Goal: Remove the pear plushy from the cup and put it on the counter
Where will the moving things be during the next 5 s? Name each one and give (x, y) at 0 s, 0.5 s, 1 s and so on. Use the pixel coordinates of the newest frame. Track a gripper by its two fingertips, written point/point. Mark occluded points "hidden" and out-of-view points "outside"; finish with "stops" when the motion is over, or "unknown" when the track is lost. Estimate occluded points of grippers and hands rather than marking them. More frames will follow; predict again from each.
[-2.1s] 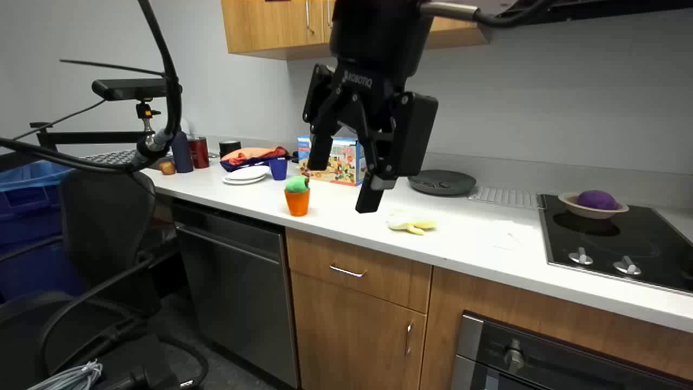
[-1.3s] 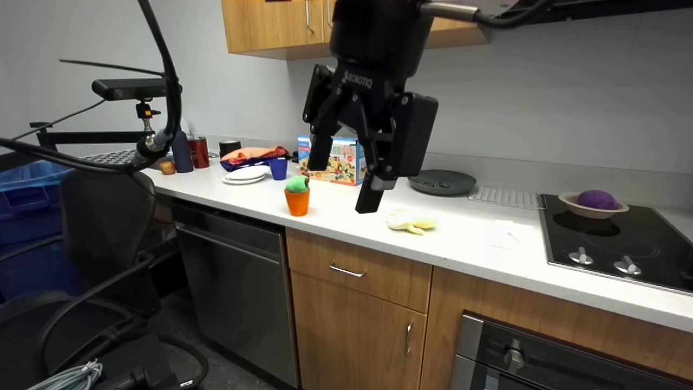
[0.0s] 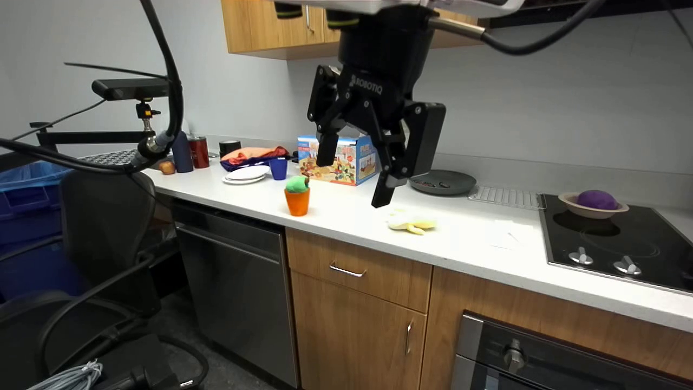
gripper: (380, 206)/(328, 170) (379, 207)/(323, 171) (379, 207)/(323, 171) (380, 207)/(325, 171) (370, 191)/(321, 161) (340, 164)/(295, 141) (332, 165)/(288, 144) (340, 161)/(297, 140) (328, 154)/(291, 134) (310, 154)/(274, 139) (309, 159)/(274, 145)

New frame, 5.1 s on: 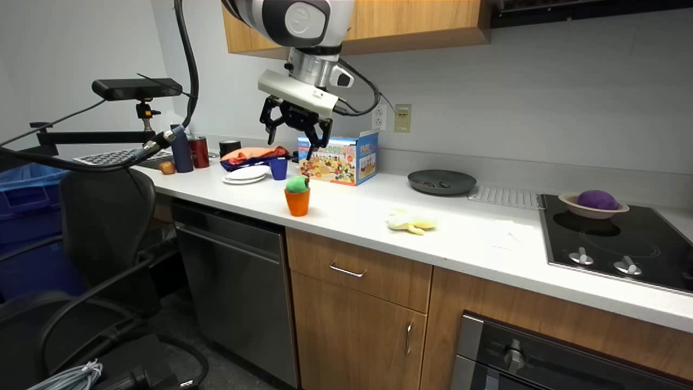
gripper: (309, 159)/(274, 145) (309, 160)/(274, 146) (313, 167)/(279, 155) (310, 176)/(279, 168) (311, 172)/(280, 167) (308, 176)/(276, 171) (313, 178)/(281, 175) (309, 177)/(277, 174) (301, 180)/(283, 178) (293, 180)/(292, 180) (301, 179)/(284, 178)

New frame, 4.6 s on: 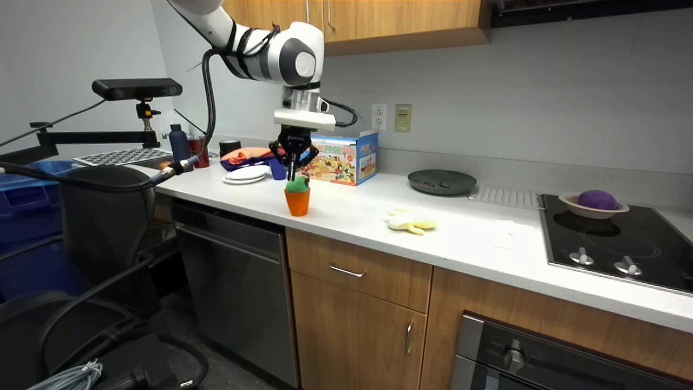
green pear plushy: (297, 187) (297, 187) (297, 187) (297, 187) (297, 187) (302, 185) (308, 178) (317, 169) (336, 168) (354, 177) (367, 188)
gripper: (294, 180)/(291, 180) (303, 179)/(282, 177) (308, 177)/(277, 175) (312, 175)/(280, 173) (321, 178)/(291, 179) (314, 182)/(295, 183) (312, 174)/(308, 175) (317, 164)/(314, 164) (342, 163)/(339, 163) (358, 171)/(355, 172) (369, 185)/(366, 185)

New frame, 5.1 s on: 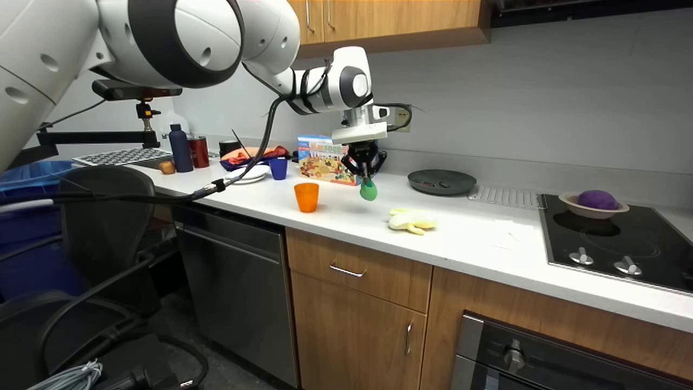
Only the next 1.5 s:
green pear plushy: (368, 190) (369, 194) (376, 205) (381, 212)
gripper: (371, 186)/(368, 186) (374, 189)/(367, 190) (382, 184)/(358, 186) (383, 171)/(355, 174)

